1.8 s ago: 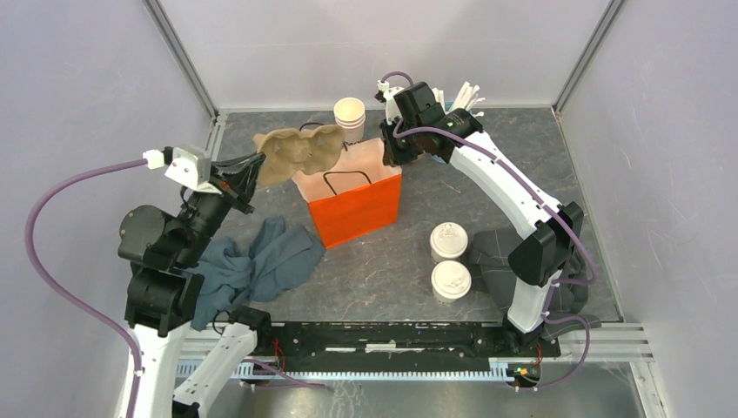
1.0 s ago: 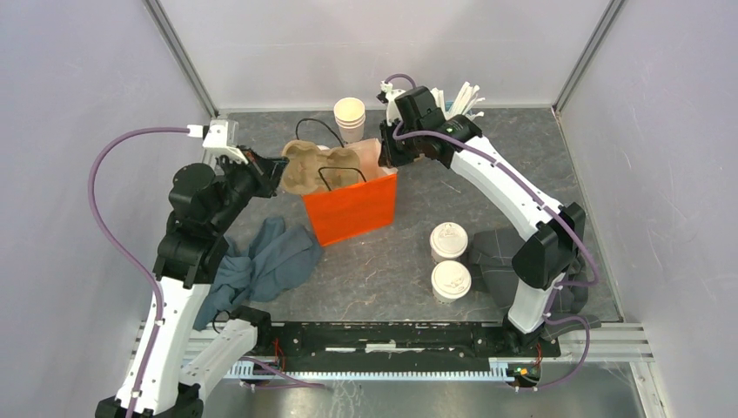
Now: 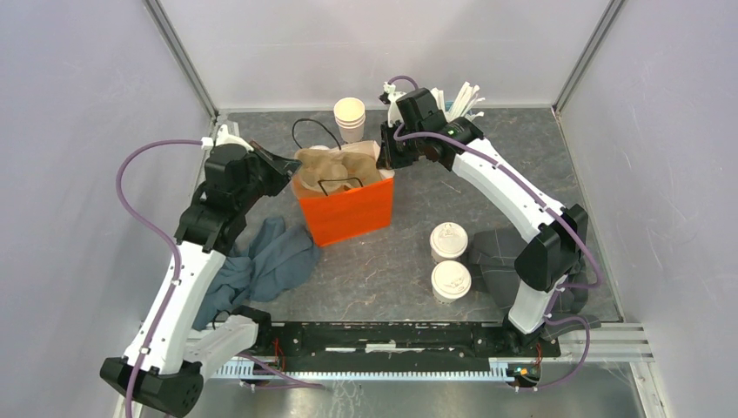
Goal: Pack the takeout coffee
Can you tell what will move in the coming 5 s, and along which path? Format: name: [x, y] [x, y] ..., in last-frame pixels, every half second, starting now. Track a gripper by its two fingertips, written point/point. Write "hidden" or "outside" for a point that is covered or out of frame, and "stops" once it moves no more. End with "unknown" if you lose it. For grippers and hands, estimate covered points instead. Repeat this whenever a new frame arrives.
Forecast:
orange paper bag: [344, 194] [343, 194] [342, 194] [342, 194] [344, 184] [363, 188] [377, 182] stops
brown pulp cup carrier: [337, 173] hidden hidden hidden hidden [371, 199] hidden hidden hidden hidden hidden
robot's left gripper: [299, 162]/[299, 162] [307, 172]/[307, 172] [289, 181]/[309, 162] [276, 183]/[297, 170] [295, 173]/[295, 173] [294, 166]/[302, 163] [290, 185]/[316, 175] [306, 156]/[330, 146] [311, 154]/[335, 143] [309, 162]/[332, 151] [309, 163]/[332, 152]
robot's right gripper: [377, 165]/[377, 165] [378, 165]/[378, 165] [378, 166]/[378, 166] [379, 167]/[379, 167] [385, 160]/[385, 160] [394, 152]/[397, 152] [402, 159]/[430, 153] [442, 182]/[477, 170] [437, 242]/[468, 231] stops

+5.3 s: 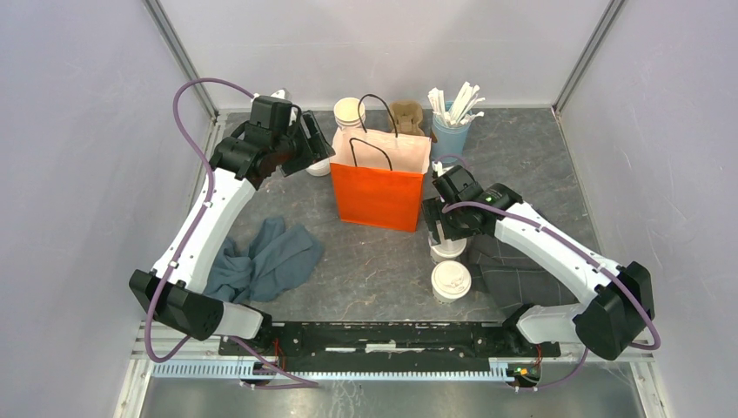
orange paper bag: [379, 179] [379, 179] [379, 179] [379, 179] [379, 179] [374, 181] [359, 185] [354, 196] [353, 206] stops
brown pulp cup carrier: hidden hidden hidden hidden hidden hidden [349, 180] [351, 192] [352, 202] stops
white lidded coffee cup: [449, 242] [449, 242] [449, 238] hidden [454, 132] [427, 142] [399, 175] [387, 196] [377, 208] hidden hidden
robot's left gripper: [309, 163]/[332, 152] [309, 163]/[332, 152] [312, 161]/[336, 150] [323, 151]/[344, 143] [332, 145]/[342, 142] [334, 145]/[334, 145] [308, 164]/[308, 164] [309, 191]/[309, 191] [309, 206]/[309, 206] stops
robot's right gripper: [434, 240]/[463, 232] [434, 242]/[464, 234] [436, 240]/[462, 231] [456, 223]/[483, 212] [470, 167]/[502, 150] [430, 158]/[454, 129] [413, 199]/[423, 162] [402, 219]/[406, 182] [392, 218]/[393, 182] [381, 239]/[377, 204] [380, 229]/[373, 197]

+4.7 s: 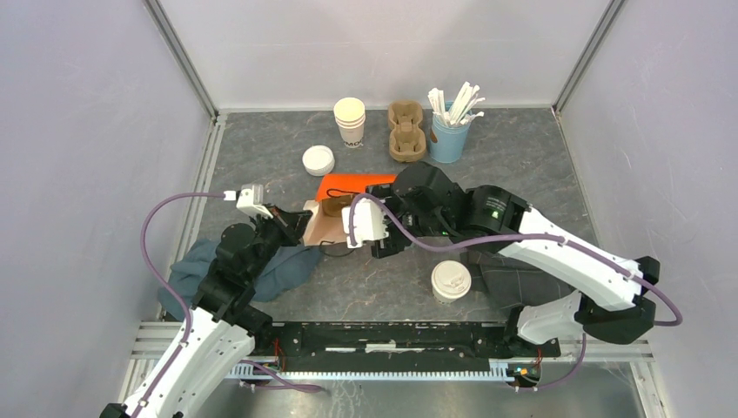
robot's right gripper: [381, 232]/[378, 198] [377, 230]/[368, 199] [374, 231]/[363, 202] [365, 227]/[355, 199] [375, 234]/[365, 208] [375, 223]/[365, 197] [363, 218]/[351, 192] [365, 222]/[353, 197] [363, 214]/[352, 189] [364, 208]/[355, 182] [365, 206]/[356, 180]

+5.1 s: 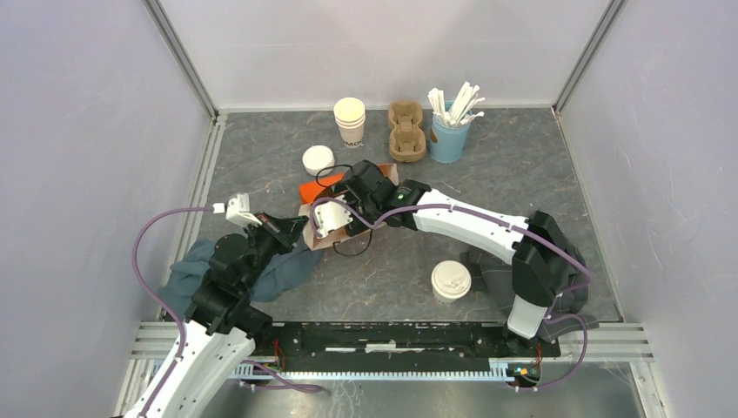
orange paper bag: [348, 207] [347, 204] [346, 202] [350, 202] [358, 213] [361, 217] [361, 217] [362, 213] [358, 207] [363, 210] [372, 217]
robot's left gripper: [306, 216]/[306, 216] [306, 215]/[306, 215] [307, 213]/[307, 213] [313, 212]/[313, 212] [319, 219]/[319, 219] [323, 231]/[323, 231] [322, 230]/[322, 230] [323, 224]/[323, 224] [322, 220]/[322, 220] [325, 220]/[325, 220] [334, 228]/[334, 228]
robot's right gripper: [365, 207]/[356, 182] [361, 202]/[353, 178] [360, 201]/[353, 176] [361, 206]/[355, 181] [375, 221]/[370, 194] [379, 221]/[374, 195] [382, 217]/[376, 191] [375, 214]/[370, 188] [373, 211]/[370, 185] [374, 214]/[373, 188] [386, 225]/[385, 198]

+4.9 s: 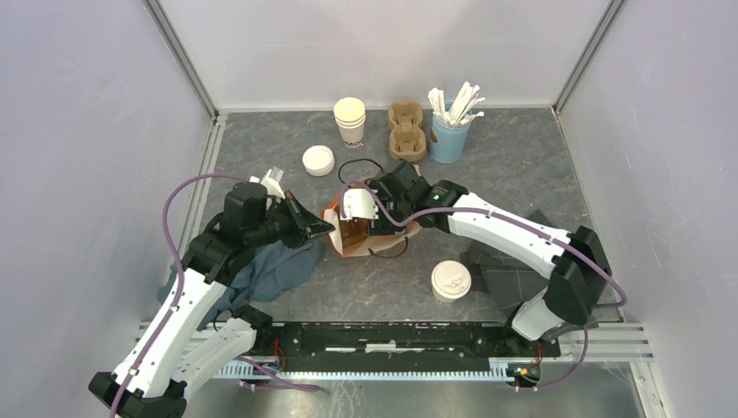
orange paper bag: [371, 216] [375, 221] [370, 209] [368, 206] [369, 210] [367, 213] [365, 215] [364, 209] [365, 198] stops
robot's left gripper: [334, 227]/[334, 227] [334, 234]/[334, 234] [328, 220]/[328, 220] [327, 217]/[327, 217] [327, 221]/[327, 221] [328, 227]/[328, 227] [327, 231]/[327, 231] [327, 226]/[327, 226] [331, 216]/[331, 216] [298, 188]/[310, 176] [301, 191]/[308, 185]
robot's right gripper: [384, 223]/[383, 196] [389, 233]/[387, 206] [382, 224]/[380, 197] [379, 220]/[377, 194] [381, 224]/[380, 191] [378, 233]/[378, 199] [375, 230]/[383, 193] [394, 195]/[424, 169] [436, 164]/[474, 155] [430, 192]/[464, 182] [414, 203]/[445, 197]

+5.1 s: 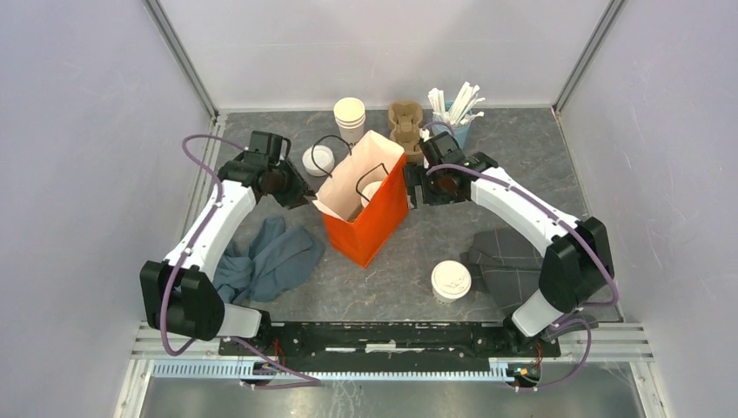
white lidded coffee cup: [375, 197] [370, 198] [362, 200] [362, 200] [362, 200] [360, 198] [356, 206] stops
robot's left gripper: [309, 200]/[315, 195] [333, 231]/[338, 227] [358, 247]/[364, 243] [296, 215]/[306, 204] [306, 185]/[316, 172] [322, 194]/[335, 180] [311, 221]/[325, 207] [285, 215]/[304, 198] [280, 220]/[300, 203] [278, 227]/[300, 213] [280, 229]/[301, 214]
robot's right gripper: [411, 205]/[441, 201] [402, 205]/[431, 204] [390, 190]/[417, 185] [435, 207]/[464, 199] [419, 238]/[443, 240] [413, 226]/[437, 230] [428, 201]/[454, 202] [438, 244]/[467, 232] [431, 273]/[463, 262] [432, 281]/[464, 267] [437, 284]/[466, 271]

